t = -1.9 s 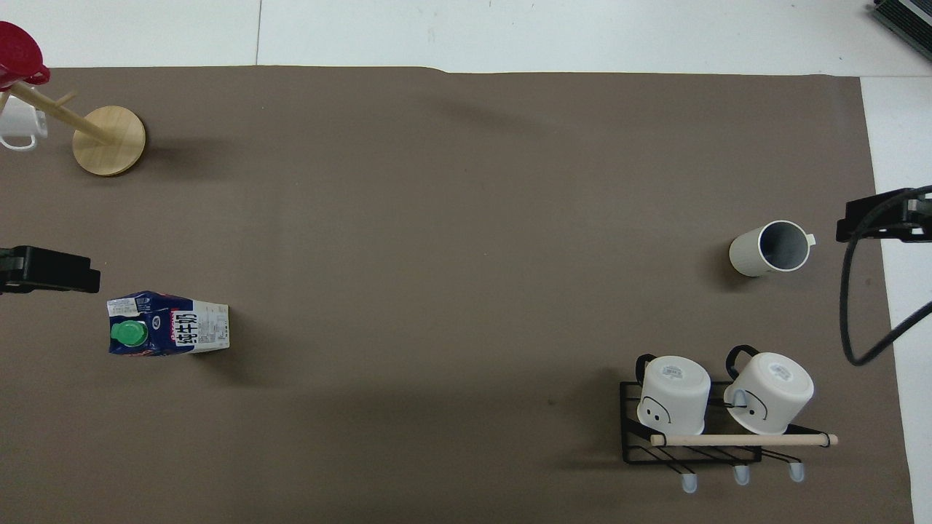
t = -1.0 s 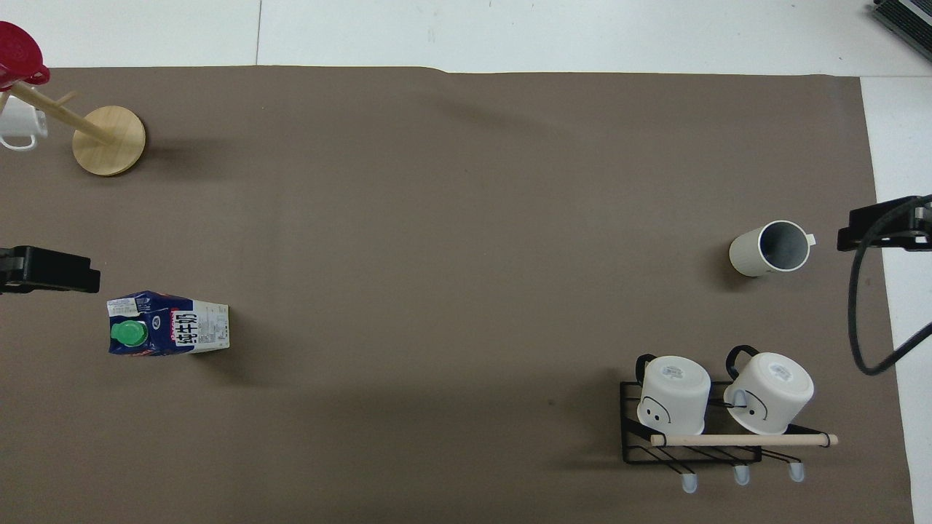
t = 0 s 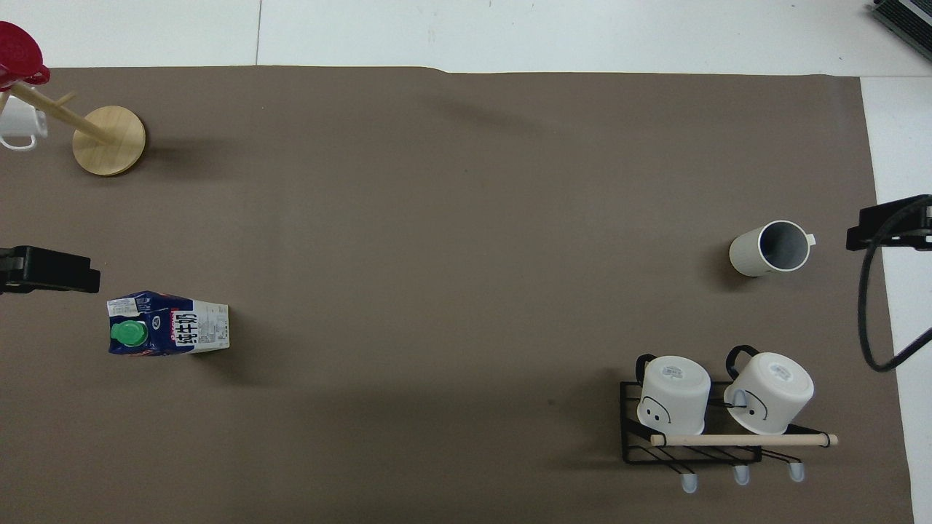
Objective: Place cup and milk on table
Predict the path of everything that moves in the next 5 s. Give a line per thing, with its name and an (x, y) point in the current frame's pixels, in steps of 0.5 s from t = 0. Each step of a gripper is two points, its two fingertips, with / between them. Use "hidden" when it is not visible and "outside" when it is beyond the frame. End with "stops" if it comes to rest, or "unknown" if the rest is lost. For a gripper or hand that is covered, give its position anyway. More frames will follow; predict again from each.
white cup with grey interior: (770, 249) (770, 249) (770, 249) (770, 249) (770, 249) (770, 249) (770, 249) (770, 240) (718, 230) (633, 243) hidden
robot's left gripper: (88, 280)/outside (88, 280)/outside (88, 280)/outside (88, 280)/outside (88, 280)/outside (90, 281)/outside (89, 281)/outside (95, 291)/(6, 295) (105, 306)/(23, 307) (137, 312)/(62, 312) (155, 320)/(86, 318)
robot's right gripper: outside/(856, 239) outside/(862, 239) outside/(862, 239) (898, 235)/(820, 219) (819, 231)/(758, 220) (787, 241)/(732, 233) (772, 247)/(726, 244) (750, 244)/(747, 244) (721, 213)/(718, 213) (565, 254)/(562, 254) (480, 298)/(477, 298)

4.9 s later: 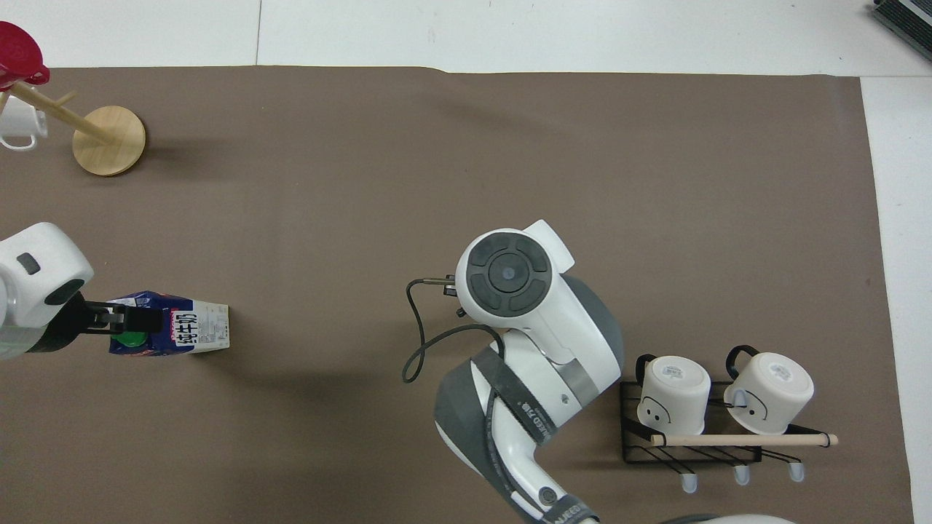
blue milk carton with green cap: (169, 323) (169, 323) (168, 323) (165, 322) (174, 313) (223, 303) (348, 316) (374, 311) stops
robot's left gripper: (154, 320)/(84, 318) (160, 322)/(95, 319) (163, 323)/(104, 321) (155, 323)/(121, 321) (170, 300)/(136, 301) (282, 296)/(248, 299) (354, 314)/(321, 317) (381, 305)/(350, 308) (384, 302)/(351, 305) (396, 296)/(333, 302) (348, 270)/(273, 278)
robot's right gripper: (488, 294)/(486, 294) (458, 298)/(453, 297) (479, 285)/(437, 273) (617, 260)/(552, 235) (789, 269)/(716, 245) (861, 243)/(783, 224) (876, 241)/(797, 219) stops

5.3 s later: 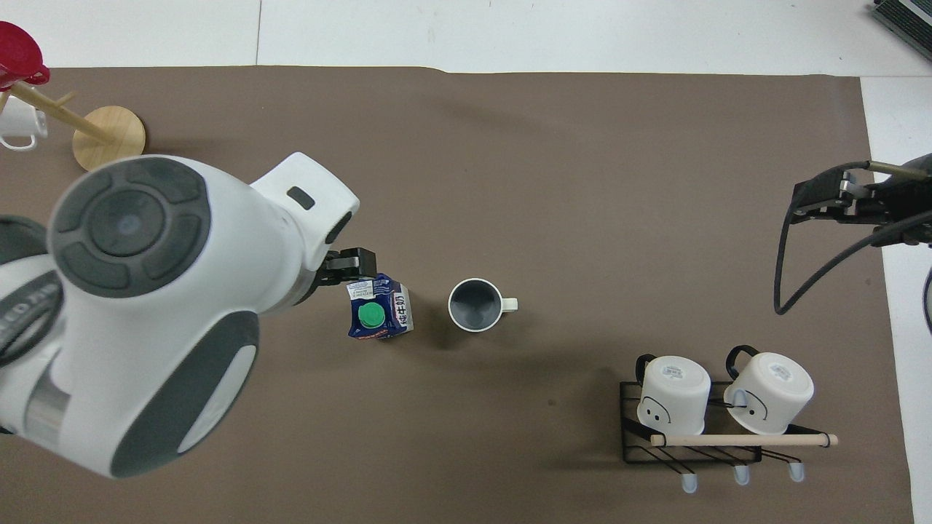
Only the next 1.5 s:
robot's left gripper: (286, 261)/(206, 265) (148, 270)/(60, 273) (142, 270)/(56, 275) unknown
robot's right gripper: (879, 234)/(799, 213) (891, 246)/(808, 224) (888, 249)/(805, 231) unknown

